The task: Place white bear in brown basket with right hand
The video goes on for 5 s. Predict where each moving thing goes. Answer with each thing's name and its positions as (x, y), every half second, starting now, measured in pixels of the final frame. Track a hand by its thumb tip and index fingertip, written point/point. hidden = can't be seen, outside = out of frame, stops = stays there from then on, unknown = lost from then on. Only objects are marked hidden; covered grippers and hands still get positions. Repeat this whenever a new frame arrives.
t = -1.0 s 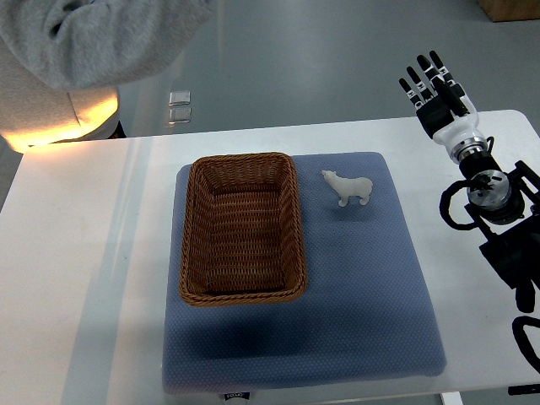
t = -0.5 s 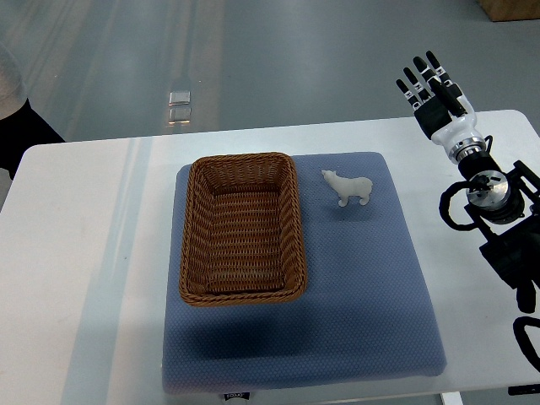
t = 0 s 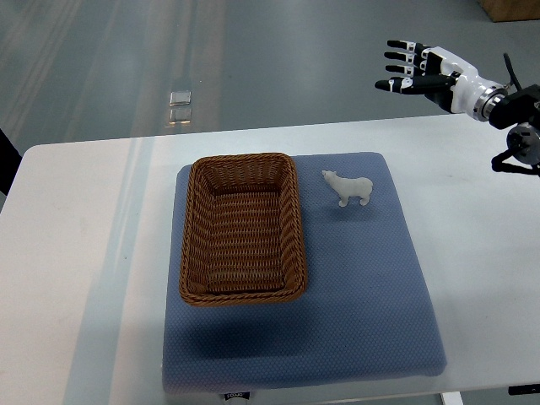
white toy bear: (348, 187) (348, 187) (348, 187) (348, 187) (349, 187) (363, 147) (349, 88) (272, 82) (262, 139) (254, 187) (251, 200)
black and white robot hand: (377, 84)/(389, 43) (399, 137)/(368, 94) (380, 163)/(353, 125) (360, 190)/(339, 157) (354, 201)/(338, 173) (368, 161)/(355, 132) (355, 104)/(342, 71) (279, 100)/(265, 63) (269, 156)/(255, 123) (261, 200)/(246, 171) (257, 202)/(238, 172)

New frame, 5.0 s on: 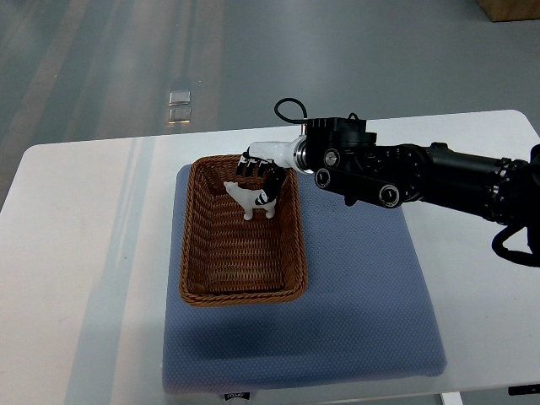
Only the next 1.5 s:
black and white robot hand: (257, 202)/(238, 172) (234, 174)/(211, 134) (298, 73)/(314, 40) (405, 84)/(414, 70)

